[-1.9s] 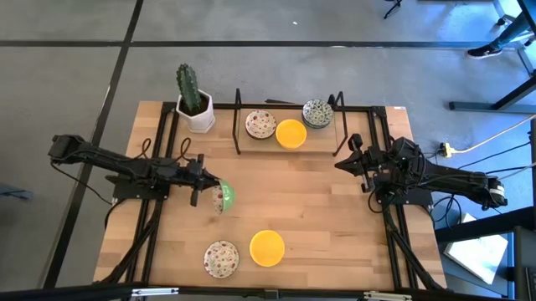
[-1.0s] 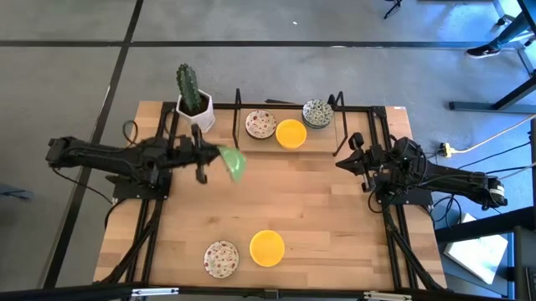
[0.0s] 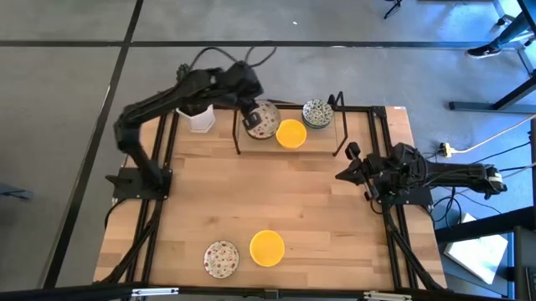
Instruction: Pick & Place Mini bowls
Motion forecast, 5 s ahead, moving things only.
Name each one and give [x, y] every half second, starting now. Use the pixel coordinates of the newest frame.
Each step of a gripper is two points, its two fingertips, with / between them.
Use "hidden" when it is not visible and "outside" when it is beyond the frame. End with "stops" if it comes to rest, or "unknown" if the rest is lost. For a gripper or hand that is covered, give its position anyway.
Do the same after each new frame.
robot's left gripper: [256, 104]/[257, 105] [256, 109]/[256, 109] [258, 114]/[258, 114] [255, 109]/[255, 110] [255, 112]/[255, 113] [256, 111]/[257, 114] [258, 100]/[261, 108] [250, 101]/[250, 110] [220, 124]/[220, 124] [217, 141]/[217, 141] [212, 154]/[212, 154]
robot's right gripper: [334, 178]/[334, 177] [332, 181]/[332, 181] [332, 182]/[332, 182] [332, 182]/[332, 182] [332, 182]/[332, 182] [332, 182]/[332, 182] [332, 183]/[332, 182] [333, 188]/[332, 188] [334, 190]/[334, 189] [336, 189]/[335, 188] [340, 186]/[340, 185]

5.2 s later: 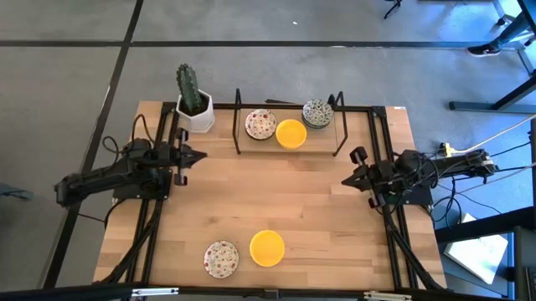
robot's left gripper: [207, 155]/[207, 155] [209, 159]/[209, 159] [211, 165]/[211, 165] stops
robot's right gripper: [340, 183]/[340, 183] [337, 184]/[337, 183] [336, 181]/[336, 181] [336, 178]/[336, 178] [322, 180]/[322, 180] [294, 186]/[294, 186] [278, 196]/[277, 196] [268, 237]/[264, 228] [269, 245]/[264, 233] [269, 245]/[265, 233] [263, 245]/[259, 233]

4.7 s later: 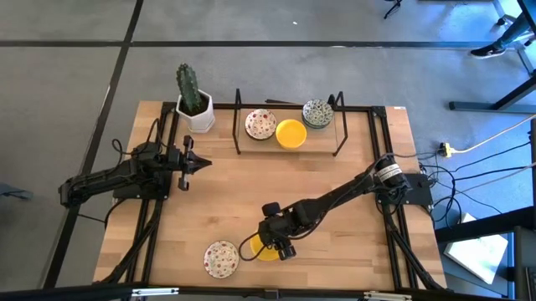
yellow bowl: [267, 243] [267, 243] [267, 243] [267, 243] [276, 243] [287, 224] [317, 195] [344, 183] [349, 184] [349, 182] [346, 178]
robot's right gripper: [268, 245]/[264, 233] [263, 240]/[259, 227] [267, 236]/[264, 224] [268, 237]/[265, 226] [269, 233]/[268, 232] [267, 216]/[267, 216] [322, 157]/[322, 156] [344, 164]/[344, 164] [351, 165]/[351, 165] [339, 175]/[339, 174] [338, 174]/[338, 174]

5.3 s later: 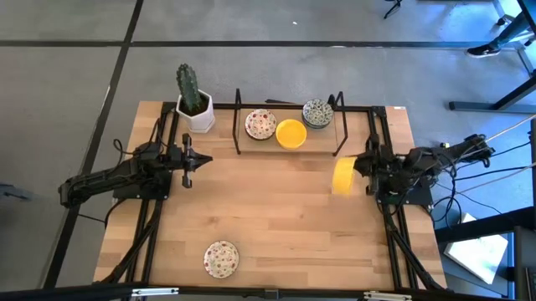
yellow bowl: [343, 176] [327, 149] [310, 135] [292, 121] [291, 128] [291, 130] stops
robot's right gripper: [338, 161]/[338, 161] [329, 122]/[329, 122] [298, 104]/[298, 104] [292, 108]/[292, 108] [292, 114]/[292, 114] [292, 117]/[292, 116] [292, 119]/[292, 119] [294, 121]/[294, 120] [296, 124]/[297, 120] [298, 120]/[299, 115] [296, 112]/[298, 107]

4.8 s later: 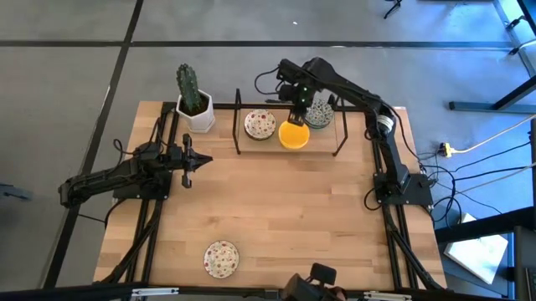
robot's left gripper: [213, 159]/[213, 159] [213, 159]/[213, 159] [213, 159]/[213, 159] [213, 159]/[213, 159] [213, 159]/[213, 159] [213, 160]/[213, 160] [213, 160]/[213, 160] [213, 160]/[213, 160] [205, 157]/[205, 157] [212, 159]/[212, 160] [221, 191]/[221, 191]
robot's right gripper: [297, 115]/[299, 110] [275, 105]/[275, 102] [355, 92]/[355, 92] [383, 120]/[383, 120] [385, 140]/[385, 140] [368, 161]/[367, 161] [346, 162]/[346, 162] [338, 166]/[338, 166] stops

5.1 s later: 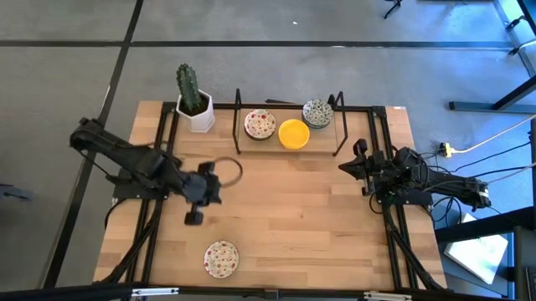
green bowl with floral interior: [221, 259] [221, 259] [221, 259] [221, 259] [221, 259] [221, 258] [221, 258] [224, 244] [216, 206] [214, 187] [215, 191]
robot's left gripper: [221, 200]/[221, 200] [219, 230]/[219, 233] [222, 234]/[221, 247] [226, 234]/[224, 249] [227, 235]/[225, 250] [227, 237]/[224, 248] [226, 244]/[226, 245] [235, 227]/[235, 228] [220, 188]/[220, 188] [212, 172]/[212, 173] [214, 177]/[214, 177]

